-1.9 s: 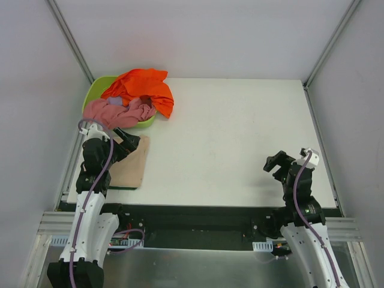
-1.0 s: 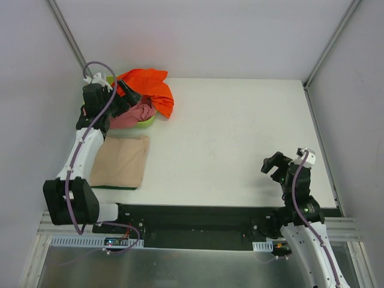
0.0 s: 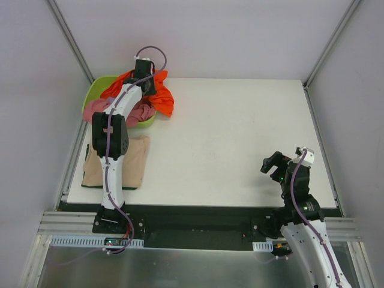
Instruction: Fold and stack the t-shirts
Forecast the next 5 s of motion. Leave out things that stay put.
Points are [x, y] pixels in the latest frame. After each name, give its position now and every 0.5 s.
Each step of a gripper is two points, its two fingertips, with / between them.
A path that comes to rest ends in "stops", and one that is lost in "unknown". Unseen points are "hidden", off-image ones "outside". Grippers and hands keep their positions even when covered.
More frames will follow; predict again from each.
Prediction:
orange t-shirt: [144, 91] [164, 75] [198, 107] [206, 148] [203, 158] [203, 158] [203, 158] [204, 158] [203, 154] [206, 147] [208, 161]
robot's left gripper: [149, 92]/[152, 92] [154, 61]/[154, 61] [184, 49]/[185, 50] [176, 109]/[196, 113] [163, 155]/[180, 155] [174, 180]/[183, 179] [181, 184]/[182, 184] [180, 177]/[180, 177] [159, 145]/[159, 145] [133, 106]/[133, 106] [137, 127]/[137, 127]
robot's right gripper: [266, 160]/[284, 168] [265, 160]/[284, 167] [265, 159]/[284, 167] [261, 161]/[279, 167] [227, 178]/[246, 176] [226, 187]/[242, 185] [230, 186]/[239, 186] [237, 182]/[237, 182] [256, 151]/[256, 151] [298, 116]/[298, 116] [302, 140]/[302, 140]

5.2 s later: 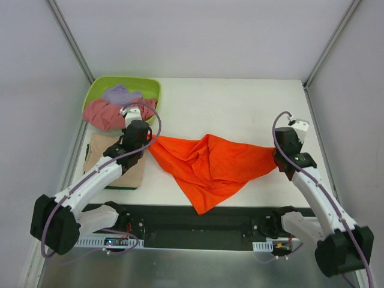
orange t-shirt: [209, 166] [212, 167] [214, 167] [214, 167] [213, 167] [212, 162] [217, 144] [239, 126] [226, 168] [205, 152] [208, 159]
robot's left gripper: [141, 137]/[141, 137] [151, 143]/[151, 143] [152, 149]/[152, 149] [152, 150]/[152, 150] [151, 150]/[151, 150] [149, 133]/[149, 133] [154, 105]/[154, 105] [138, 88]/[138, 88] [124, 68]/[124, 68] [163, 87]/[181, 91] [163, 89]/[184, 92]
robot's right gripper: [289, 151]/[291, 152] [232, 158]/[252, 155] [184, 169]/[201, 160] [192, 169]/[204, 164] [206, 165]/[206, 165] [257, 136]/[257, 136] [271, 114]/[271, 114] [305, 105]/[305, 105] [328, 113]/[328, 113] [247, 96]/[256, 90] [243, 113]/[262, 111]

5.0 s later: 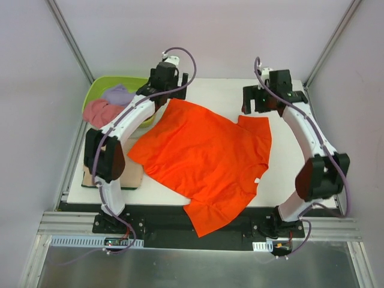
orange t-shirt: [208, 159] [208, 158] [213, 153] [227, 142] [233, 132] stops
robot's left gripper: [162, 88]/[183, 92] [171, 131]/[188, 132] [175, 134]/[192, 134] [179, 127]/[195, 125] [180, 118]/[196, 116] [183, 128]/[201, 128] [180, 162]/[197, 160] [176, 160]/[193, 158] [164, 168]/[175, 166] [166, 169]/[170, 168] [170, 167]/[170, 167]
robot's right gripper: [243, 110]/[262, 107] [225, 165]/[243, 166] [238, 153]/[256, 158] [251, 129]/[267, 134] [256, 117]/[272, 121] [250, 139]/[269, 143] [252, 172]/[269, 180] [251, 166]/[268, 174] [267, 164]/[284, 175] [266, 169]/[284, 180] [267, 171]/[285, 182]

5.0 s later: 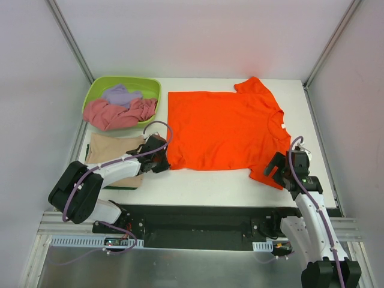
orange t-shirt: [232, 131] [232, 131] [232, 131] [231, 132] [229, 137] [230, 144] [229, 143] [227, 141] stops
robot's left gripper: [170, 167]/[170, 167] [169, 167]/[169, 167] [169, 166]/[169, 166] [168, 165]/[168, 164] [165, 164]/[165, 164] [163, 167]/[163, 167] [163, 161]/[163, 161] [161, 154]/[161, 154] [162, 151]/[162, 150] [158, 152]/[166, 149] [163, 146]/[181, 141]
robot's right gripper: [267, 171]/[285, 183] [268, 182]/[281, 193] [270, 180]/[279, 187] [275, 181]/[275, 181] [279, 179]/[279, 179] [284, 182]/[284, 182] [279, 165]/[279, 165] [275, 150]/[275, 150] [271, 142]/[271, 142] [267, 139]/[269, 140] [258, 132]/[275, 141]

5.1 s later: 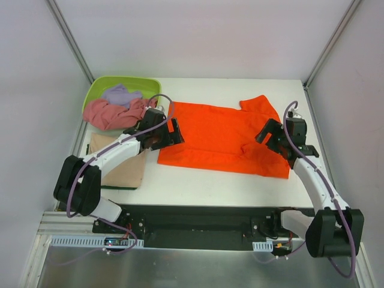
orange t-shirt: [227, 139] [227, 139] [227, 147] [227, 155] [227, 159] stops
robot's left gripper: [166, 145]/[184, 140] [171, 152]/[188, 148] [171, 166]/[188, 161] [169, 179]/[186, 172] [168, 180]/[185, 172] [164, 181]/[182, 176] [163, 140]/[183, 136] [158, 119]/[176, 115] [161, 123]/[174, 120] [163, 125]/[169, 124] [167, 125]/[167, 125]
robot's right gripper: [257, 137]/[274, 146] [254, 158]/[270, 168] [263, 158]/[277, 172] [265, 167]/[278, 181] [266, 173]/[278, 189] [268, 174]/[281, 189] [267, 143]/[282, 153] [265, 99]/[283, 102] [254, 104]/[271, 106] [250, 106]/[265, 107] [248, 113]/[262, 113]

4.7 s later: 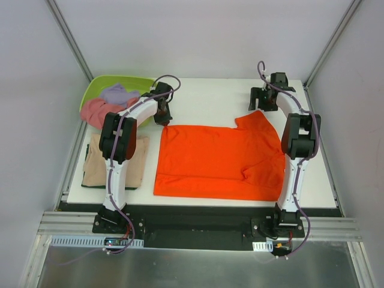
orange t-shirt: [225, 161] [225, 162] [224, 162] [226, 161] [225, 168] [224, 172] [224, 173] [224, 173] [224, 173] [224, 173] [227, 168]
robot's left gripper: [166, 125]/[166, 124] [167, 125]/[168, 125] [169, 128]/[169, 128] [171, 134]/[171, 134] [166, 148]/[166, 148] [164, 151]/[165, 150] [163, 152]/[163, 152] [157, 163]/[164, 161] [158, 156]/[176, 151] [167, 162]/[185, 158] [167, 161]/[184, 157]
robot's right gripper: [250, 109]/[264, 110] [250, 113]/[257, 113] [253, 114]/[253, 114] [258, 118]/[258, 118] [267, 143]/[267, 143] [273, 152]/[273, 152] [275, 158]/[275, 158] [267, 170]/[274, 172] [252, 161]/[269, 166] [234, 166]/[247, 174] [234, 160]/[247, 169]

